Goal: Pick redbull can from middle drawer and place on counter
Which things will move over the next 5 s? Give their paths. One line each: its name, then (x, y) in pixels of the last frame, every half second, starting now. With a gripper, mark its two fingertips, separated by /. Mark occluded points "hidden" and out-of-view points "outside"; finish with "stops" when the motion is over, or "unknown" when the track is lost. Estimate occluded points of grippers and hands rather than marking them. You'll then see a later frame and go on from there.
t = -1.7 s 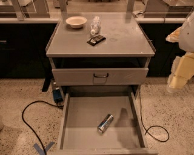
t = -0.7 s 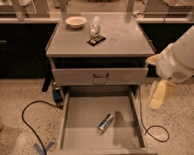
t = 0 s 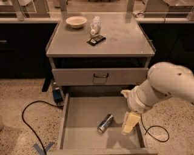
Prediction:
robot gripper: (121, 92)/(124, 134) (117, 97)/(119, 135) (110, 98)/(111, 134) (101, 99)/(103, 132) (96, 103)/(101, 134) (97, 104)/(104, 135) (97, 106)/(103, 136) (95, 108)/(101, 138) (92, 110)/(101, 138) (95, 110)/(103, 138) (102, 108)/(107, 136)

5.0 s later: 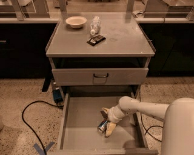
redbull can: (105, 123) (105, 123) (105, 123) (104, 121) (104, 120) (106, 119) (115, 112) (130, 99) (137, 91) (139, 88) (140, 73)
robot gripper: (102, 108)/(107, 136) (100, 110)/(107, 135) (99, 113)/(106, 134) (100, 115)/(103, 128) (101, 115)/(103, 126) (102, 114)/(105, 126) (112, 106)/(115, 119) (126, 92)/(129, 107) (133, 84)/(136, 99) (134, 80)/(138, 96) (136, 65)/(139, 81)

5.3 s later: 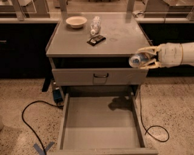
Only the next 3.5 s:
redbull can: (141, 59) (136, 40) (122, 29) (110, 24) (109, 26) (111, 31) (113, 35) (113, 35)
robot gripper: (137, 51)/(139, 68) (132, 30)/(135, 49) (118, 20)/(121, 38) (105, 15)/(108, 32) (106, 19)/(107, 34) (108, 24)/(109, 38) (111, 29)/(111, 43) (111, 29)/(111, 43)

